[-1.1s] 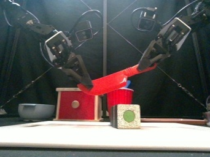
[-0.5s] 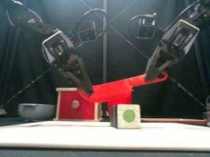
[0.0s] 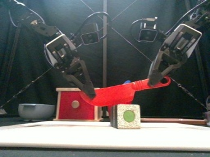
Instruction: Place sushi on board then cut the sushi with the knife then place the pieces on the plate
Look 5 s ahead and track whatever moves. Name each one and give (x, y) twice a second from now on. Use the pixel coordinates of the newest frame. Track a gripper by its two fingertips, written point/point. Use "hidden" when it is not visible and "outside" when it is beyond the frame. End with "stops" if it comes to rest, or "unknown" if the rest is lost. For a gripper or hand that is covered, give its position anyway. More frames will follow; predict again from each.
red plastic knife: (122, 92) (125, 99) (129, 111) (127, 102) (125, 93) (125, 89) (127, 89) (129, 95) (129, 106) (130, 112) (130, 104)
left gripper: (93, 99)/(94, 97) (95, 104)/(96, 102) (97, 113)/(98, 111) (97, 105)/(98, 103) (97, 97)/(98, 95) (96, 94)/(98, 92) (96, 96)/(97, 94) (96, 102)/(97, 100) (95, 111)/(96, 109) (95, 116)/(96, 114) (97, 108)/(98, 106)
right gripper: (151, 87)/(149, 85) (154, 94)/(152, 92) (160, 112)/(158, 110) (156, 102)/(154, 100) (153, 91)/(151, 89) (154, 85)/(152, 83) (159, 83)/(157, 81) (161, 90)/(159, 88) (162, 101)/(160, 99) (163, 109)/(160, 107) (162, 101)/(160, 99)

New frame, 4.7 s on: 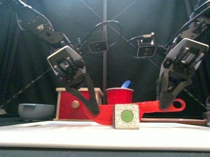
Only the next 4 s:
red plastic knife: (131, 112) (130, 98) (131, 96) (131, 93) (132, 93) (132, 104) (133, 111) (134, 105) (139, 77)
square toy sushi piece with green centre: (126, 116) (126, 116) (126, 116) (126, 116) (127, 116) (128, 117) (130, 117) stops
left gripper: (96, 116)/(97, 114) (97, 103)/(98, 101) (97, 101)/(98, 99) (97, 99)/(98, 97) (97, 100)/(98, 98) (94, 110)/(95, 108) (91, 116)/(93, 114) (91, 109)/(92, 107) (99, 75)/(100, 73)
right gripper: (163, 110)/(160, 108) (161, 95)/(159, 93) (163, 91)/(161, 89) (165, 87)/(163, 85) (167, 87)/(165, 85) (169, 99)/(166, 97) (172, 106)/(169, 104) (175, 100)/(172, 98) (177, 72)/(174, 70)

